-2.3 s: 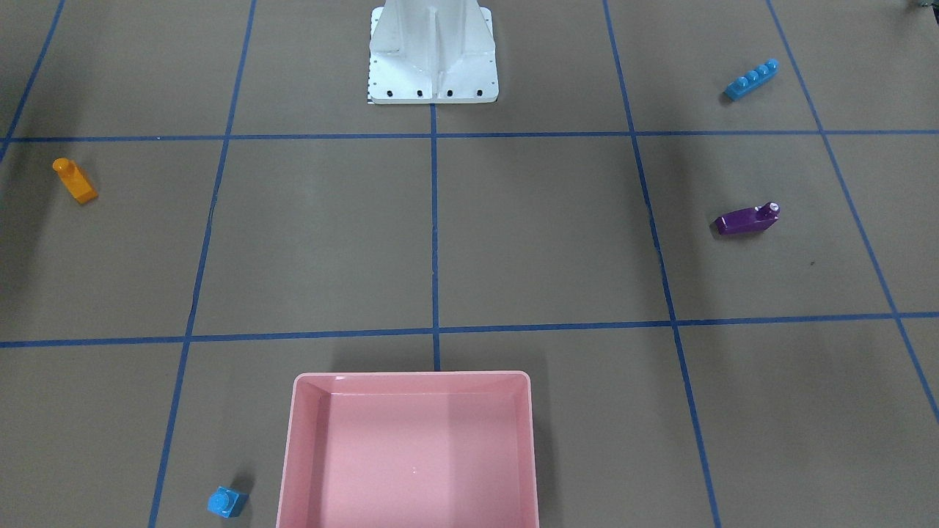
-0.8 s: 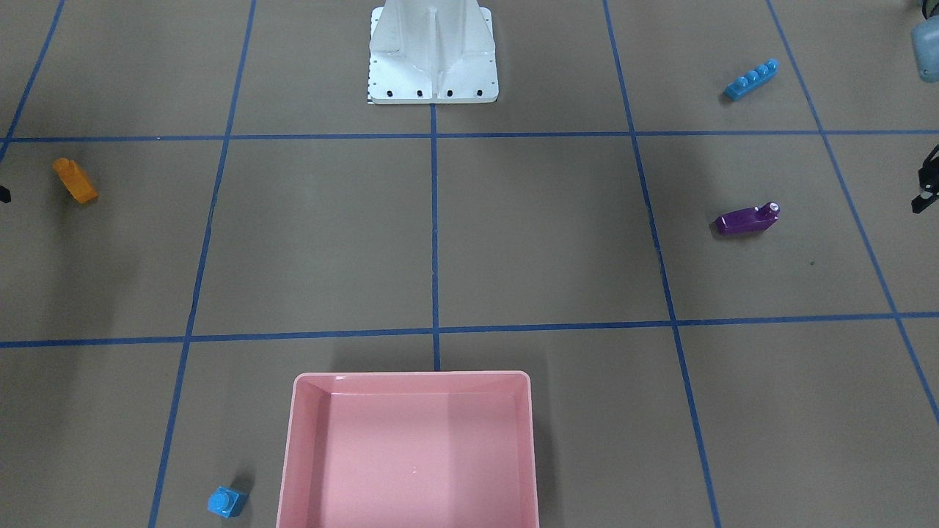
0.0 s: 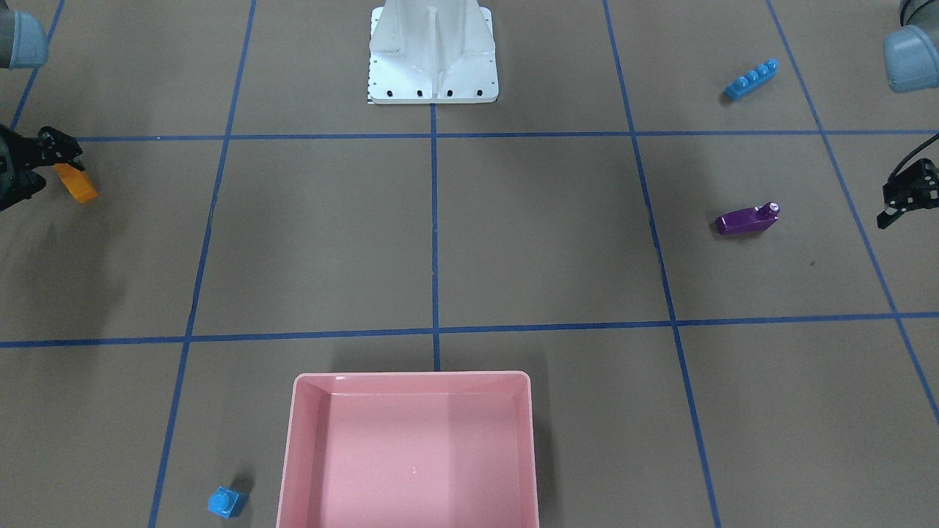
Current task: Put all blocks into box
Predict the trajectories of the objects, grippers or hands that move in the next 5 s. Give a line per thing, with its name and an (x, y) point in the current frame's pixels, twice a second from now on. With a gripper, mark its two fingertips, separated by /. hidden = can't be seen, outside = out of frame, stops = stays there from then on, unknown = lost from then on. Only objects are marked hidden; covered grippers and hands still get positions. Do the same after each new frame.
orange block: (75, 180) (61, 177) (46, 175) (32, 172) (11, 184) (22, 211) (53, 246) (87, 262) (123, 271) (174, 318) (230, 372)
purple block: (747, 220) (747, 220) (747, 220) (747, 220) (747, 220) (747, 220) (747, 220) (747, 220) (747, 220) (742, 213) (735, 205)
robot's left gripper: outside/(881, 227) outside/(881, 230) outside/(880, 231) (897, 257)/(834, 234) (839, 261)/(784, 229) (824, 248)/(780, 211) (789, 233)/(755, 196) (766, 229)/(735, 192) (761, 233)/(732, 197) (761, 237)/(733, 202) (747, 225)/(734, 212)
robot's right gripper: (83, 169)/(34, 195) (98, 166)/(53, 192) (85, 176)/(66, 186) (52, 163)/(32, 171) (20, 166)/outside (34, 198)/(9, 204) (78, 236)/(51, 241) (136, 248)/(110, 254) (177, 269)/(149, 276) (231, 338)/(202, 345) (255, 368)/(226, 375)

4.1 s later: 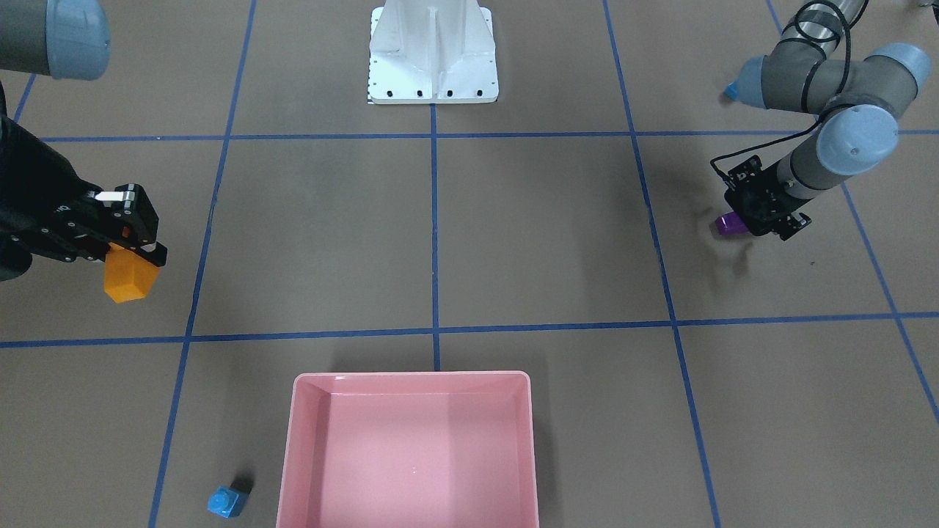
orange block: (129, 273) (184, 328) (240, 382) (295, 437) (312, 451) (328, 465) (345, 480) stops
purple block: (747, 220) (740, 212) (734, 203) (728, 195) (695, 217) (662, 239) (629, 261) (562, 333) (494, 405) (473, 426) (463, 435)
robot's left gripper: (761, 235)/(733, 198) (760, 237)/(733, 203) (746, 223)/(733, 210) (732, 198)/(718, 185) (734, 197)/(719, 183) (701, 204)/(681, 193) (630, 254)/(607, 246) (553, 376)/(528, 374) (481, 404)/(456, 404) (465, 410)/(441, 412) (473, 424)/(449, 427)
robot's right gripper: (187, 279)/(158, 286) (238, 346)/(209, 353) (259, 372)/(231, 380) (316, 413)/(289, 421) (361, 427)/(333, 437) (373, 418)/(300, 430) (264, 409)/(186, 420) (174, 418)/(94, 439) (178, 456)/(102, 472) (197, 489)/(124, 494) (229, 500)/(163, 497)

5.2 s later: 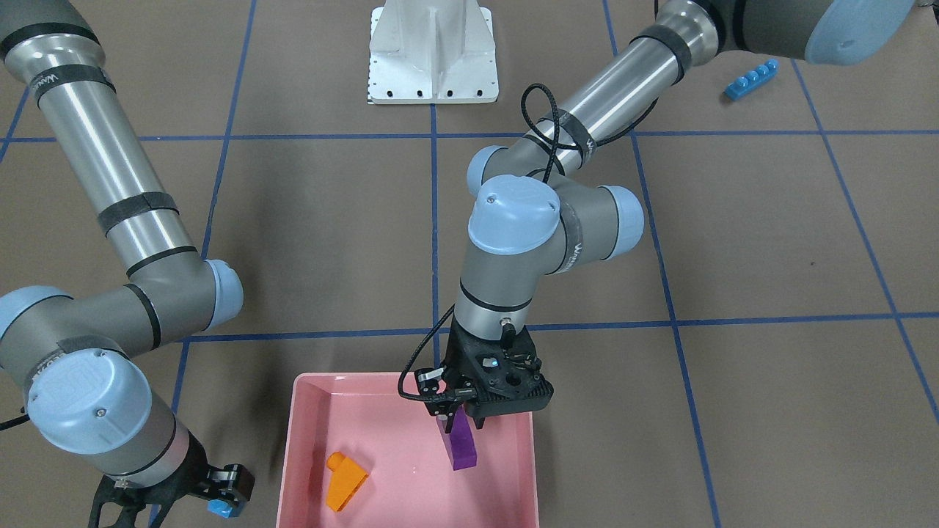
purple block: (459, 439) (446, 439) (434, 440) stops
small blue block: (226, 502) (226, 502) (226, 502) (223, 504) (234, 502) (262, 495) (290, 489) (333, 495) (382, 506) (431, 518) (431, 518)
robot's left gripper: (474, 425)/(448, 429) (491, 418)/(428, 425) (492, 417)/(427, 424) (490, 416)/(425, 423) (484, 413)/(417, 419) (490, 391)/(419, 398) (564, 372)/(489, 374) (658, 327)/(590, 321) (734, 249)/(672, 237) (783, 180)/(725, 167) (799, 146)/(747, 128)
robot's right gripper: (234, 501)/(171, 498) (242, 499)/(185, 497) (249, 502)/(195, 501) (245, 500)/(202, 500) (241, 508)/(216, 509) (233, 516)/(205, 516) (293, 482)/(265, 484) (348, 477)/(319, 481) (380, 459)/(308, 470) (328, 431)/(246, 438) (180, 321)/(94, 327)

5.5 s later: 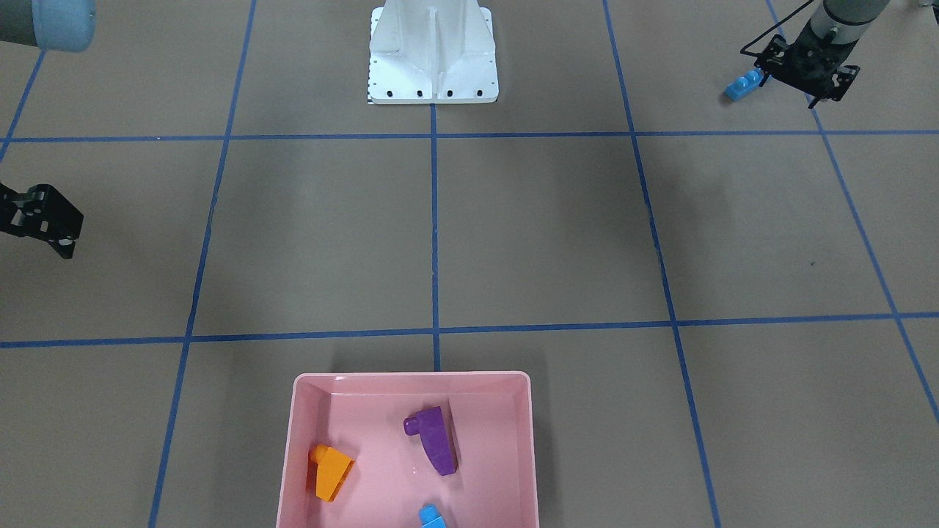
long blue block: (751, 79) (751, 79) (751, 79) (751, 79) (751, 79) (743, 70) (729, 55) (716, 40) (689, 63) (662, 91) (638, 121)
robot's left gripper: (808, 108)/(762, 88) (775, 87)/(735, 66) (763, 85)/(726, 64) (768, 89)/(731, 69) (766, 92)/(732, 71) (755, 89)/(736, 77) (743, 80)/(730, 72) (716, 49)/(703, 41) (692, 63)/(680, 52) (664, 107)/(650, 97) (637, 134)/(620, 124)
robot's right gripper: (68, 252)/outside outside outside outside outside outside outside outside outside outside outside

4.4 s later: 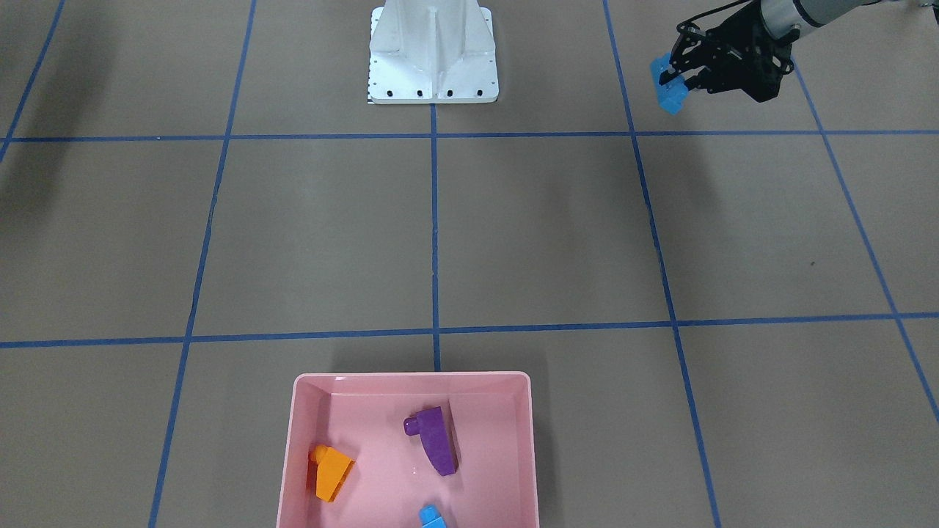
long blue block: (669, 84) (645, 113) (621, 142) (598, 171) (578, 201) (562, 224) (553, 233) (505, 253) (453, 328) (425, 393) (412, 425)
robot's left gripper: (672, 97)/(658, 87) (646, 126)/(631, 116) (622, 158)/(605, 149) (596, 192)/(577, 183) (573, 220)/(553, 211) (576, 228)/(555, 220) (566, 238)/(544, 229) (534, 247)/(510, 240) (445, 313)/(419, 313) (447, 405)/(422, 407) (446, 437)/(421, 444)

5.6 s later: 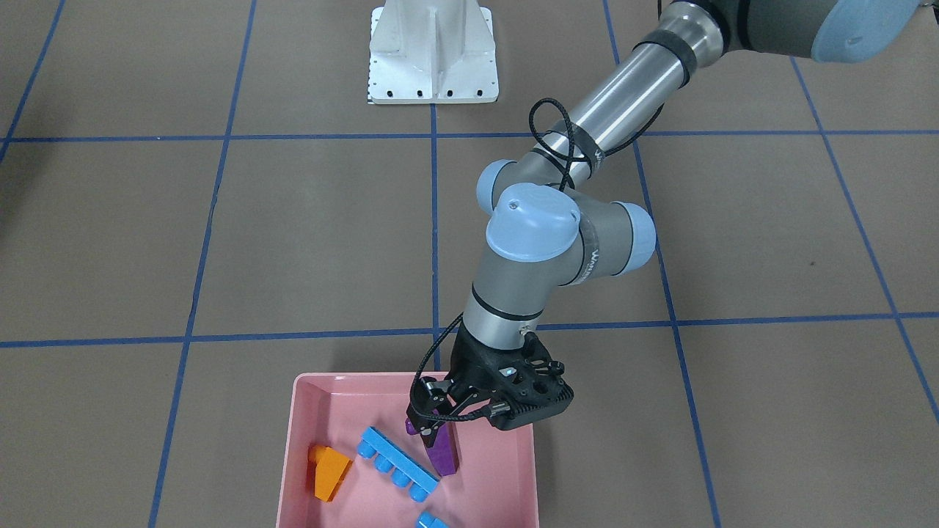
green block: hidden hidden hidden (89, 358) (220, 407) (339, 449) (337, 419) stops
robot's left gripper: (487, 424)/(427, 442) (598, 430)/(546, 454) (745, 411)/(696, 436) (874, 383)/(823, 402) outside/(890, 394) outside/(906, 388) outside/(916, 357) outside outside outside outside
robot's right gripper: outside outside outside (120, 350)/(86, 357) (320, 429)/(291, 435) (366, 440)/(322, 448) (303, 411)/(226, 423) (103, 337)/(20, 355) outside outside outside

